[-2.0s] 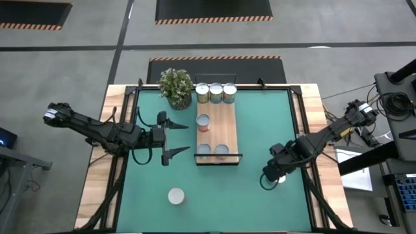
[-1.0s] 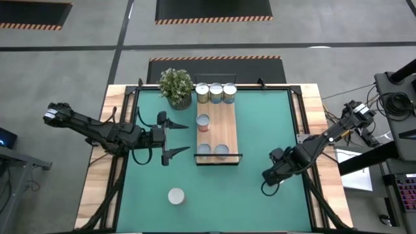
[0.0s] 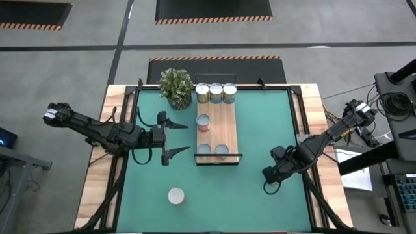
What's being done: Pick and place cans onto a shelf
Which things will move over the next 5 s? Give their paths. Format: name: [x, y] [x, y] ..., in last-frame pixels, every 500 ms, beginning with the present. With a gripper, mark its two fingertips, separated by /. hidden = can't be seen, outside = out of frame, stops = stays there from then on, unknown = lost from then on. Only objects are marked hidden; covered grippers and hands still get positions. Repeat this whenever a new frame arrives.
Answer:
silver-topped food can: [273, 180] [273, 168] [274, 156] [260, 135] [244, 122] [241, 116] [234, 113] [232, 114] [230, 114] stops
robot's left gripper: [189, 128]/[190, 146] [189, 128]/[190, 146] [189, 128]/[190, 146] [179, 122]/[181, 141] [168, 117]/[171, 135] stops
robot's right gripper: [270, 178]/[284, 171] [272, 180]/[284, 174] [275, 167]/[288, 161] [258, 135]/[269, 128] [246, 122]/[255, 116] [235, 119]/[243, 110] [229, 116]/[236, 107] [229, 118]/[235, 108] [227, 117]/[234, 107] [223, 116]/[231, 105] [224, 111]/[232, 100]

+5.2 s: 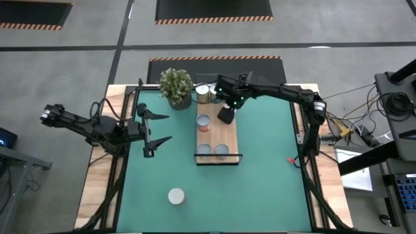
silver-topped food can: [229, 110] [226, 110] [223, 109] [217, 108] [212, 107] [207, 105] [204, 105] stops
robot's right gripper: [225, 113]/[230, 105] [230, 109]/[230, 109] [224, 109]/[225, 109] [217, 107]/[217, 107] [212, 106]/[212, 106] [208, 105]/[208, 105] [205, 105]/[205, 105] [205, 104]/[205, 104] [204, 103]/[204, 102] [204, 100]/[204, 100] [204, 99]/[204, 99]

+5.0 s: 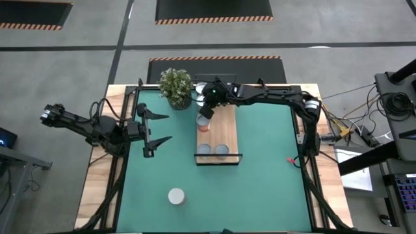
robot's left gripper: [169, 117]/[172, 135] [173, 120]/[175, 138] [184, 131]/[186, 147] [182, 151]/[186, 163] [175, 174]/[186, 184] [175, 189]/[187, 198] [171, 192]/[186, 200] [168, 191]/[184, 199] [168, 191]/[183, 198] [170, 192]/[186, 199] [171, 193]/[183, 199]
robot's right gripper: [204, 99]/[204, 99] [202, 99]/[202, 99] [210, 122]/[210, 122] [219, 121]/[219, 121] stops

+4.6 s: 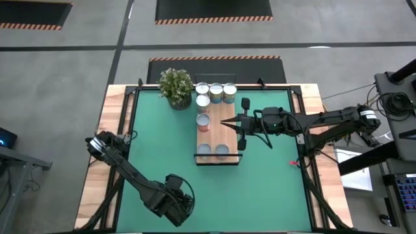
orange-labelled food can: hidden hidden hidden hidden [209, 133] [220, 103] [220, 111] [221, 113] stops
robot's left gripper: [170, 192]/[185, 199] [171, 193]/[183, 199] [170, 194]/[182, 203] [184, 169]/[190, 186] [200, 127]/[204, 144] [213, 97]/[218, 111] [218, 105]/[222, 118] [222, 103]/[226, 115] [222, 104]/[226, 117] [223, 104]/[226, 117] [226, 110]/[228, 127]
robot's right gripper: [221, 122]/[221, 122] [221, 122]/[221, 122] [221, 122]/[221, 122] [229, 123]/[229, 122] [239, 125]/[239, 124] [241, 125]/[241, 125] stops

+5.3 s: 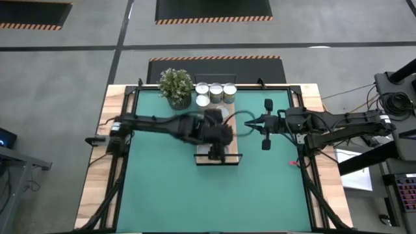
orange-labelled food can: [222, 115] [222, 115] [222, 115] [222, 115] [222, 115] [221, 114] [221, 113] [221, 111] [219, 109] [218, 107] [217, 106]
robot's left gripper: [225, 124]/[226, 142] [207, 141]/[209, 159] [185, 134]/[187, 152] [177, 127]/[180, 145] stops
robot's right gripper: [244, 123]/[244, 123] [242, 125]/[242, 125] [229, 121]/[229, 121] [225, 105]/[225, 105] [219, 107]/[219, 107] [218, 108]/[218, 107] [218, 104]/[218, 104] [218, 110]/[218, 110] [215, 108]/[215, 108] [215, 105]/[215, 105] [214, 103]/[214, 103]

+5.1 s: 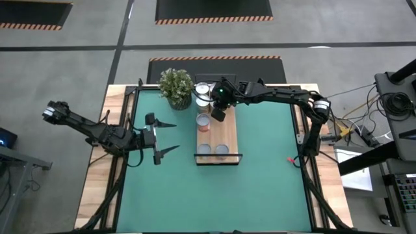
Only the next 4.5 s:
robot's left gripper: [177, 126]/[180, 145] [177, 126]/[180, 145] [177, 126]/[180, 145] [177, 127]/[180, 145] [177, 127]/[180, 145] [177, 127]/[180, 145] [172, 131]/[173, 139] [159, 131]/[159, 132] [154, 135]/[154, 135] [156, 137]/[156, 137]
robot's right gripper: [214, 103]/[214, 103] [215, 103]/[215, 103] [212, 100]/[213, 100] [209, 110]/[209, 110] [220, 115]/[220, 115] [229, 117]/[229, 117] [243, 127]/[243, 126] [254, 129]/[254, 128] [260, 130]/[260, 129] [264, 130]/[264, 130]

